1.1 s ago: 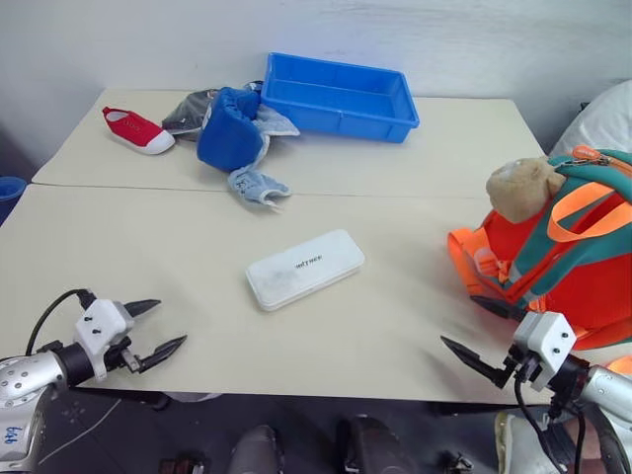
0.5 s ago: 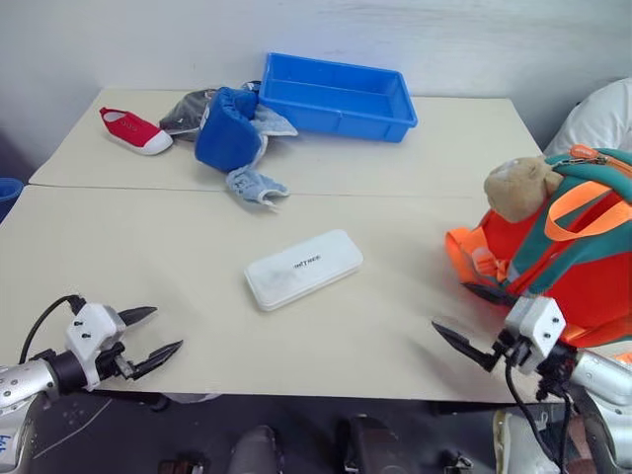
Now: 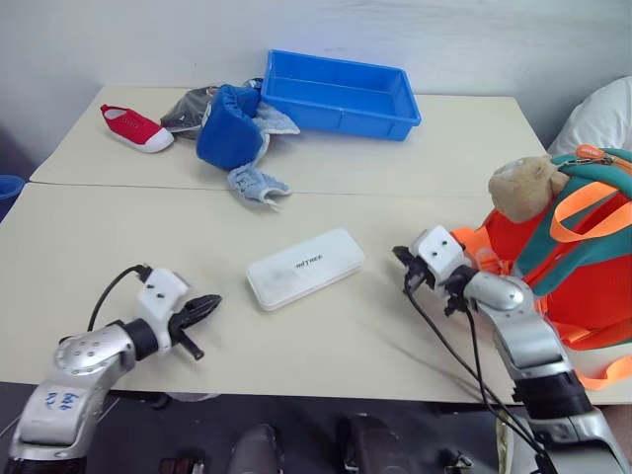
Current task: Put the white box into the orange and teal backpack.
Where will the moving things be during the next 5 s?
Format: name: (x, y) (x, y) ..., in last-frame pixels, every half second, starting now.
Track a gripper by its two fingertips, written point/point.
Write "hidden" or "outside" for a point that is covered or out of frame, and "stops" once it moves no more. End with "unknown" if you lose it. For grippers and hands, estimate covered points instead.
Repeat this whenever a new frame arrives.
white plastic box: (304, 270) (302, 272) (300, 281) (305, 305) (315, 306) (314, 305) (312, 299) (311, 285) (299, 281) (287, 269) (246, 247)
orange and teal backpack: (567, 251) (567, 251) (567, 251) (567, 251) (567, 251) (567, 251) (567, 251) (567, 251) (568, 250) (557, 246) (490, 241)
beige plush keychain: (522, 189) (522, 189) (522, 189) (523, 189) (529, 189) (534, 191) (539, 191) (535, 190) (525, 186) (504, 191) (396, 228)
left gripper: (219, 296)/(222, 299) (235, 294)/(238, 297) (238, 291)/(241, 294) (236, 298)/(237, 301) (237, 293)/(234, 297) (282, 288)/(275, 298) (298, 293)/(291, 302) (292, 287)/(286, 295) (277, 290)/(273, 297) (266, 281)/(263, 288) (229, 261)/(227, 269)
right gripper: (393, 250)/(396, 247) (374, 257)/(377, 254) (361, 284)/(363, 280) (371, 328)/(373, 324) (389, 323)/(391, 320) (380, 309)/(382, 306) (383, 314)/(386, 309) (436, 339)/(459, 324) (545, 328)/(608, 322) (492, 248)/(523, 241) (397, 278)/(413, 269)

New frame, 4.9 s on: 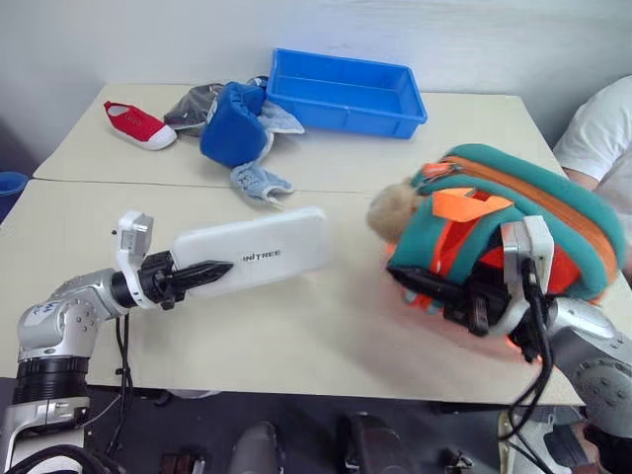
white plastic box: (251, 252) (229, 229) (263, 240) (314, 240) hidden hidden hidden hidden hidden hidden hidden
orange and teal backpack: (504, 235) (434, 267) (434, 266) (437, 267) (446, 265) (439, 257) (439, 259) (439, 258) (434, 248) (446, 247) (444, 258)
beige plush keychain: (397, 212) (393, 291) (382, 287) (373, 278) (382, 276) (370, 265) (364, 266) (382, 268) (317, 199) (318, 263) (302, 279)
left gripper: (234, 265)/(231, 273) (210, 246)/(208, 255) (241, 256)/(237, 262) (286, 255)/(282, 260) (393, 253)/(389, 260) (295, 222)/(286, 265) (347, 228)/(345, 288) (354, 254)/(368, 274) (292, 178)/(298, 196) (305, 249)/(312, 263) (289, 259)/(293, 282)
right gripper: (387, 269)/(405, 259) (436, 317)/(446, 312) (425, 317)/(435, 312) (418, 321)/(429, 315) (416, 314)/(427, 309) (411, 294)/(422, 290) (405, 296)/(416, 291) (407, 291)/(418, 286) (425, 273)/(434, 269) (447, 267)/(458, 263) (407, 303)/(425, 296)

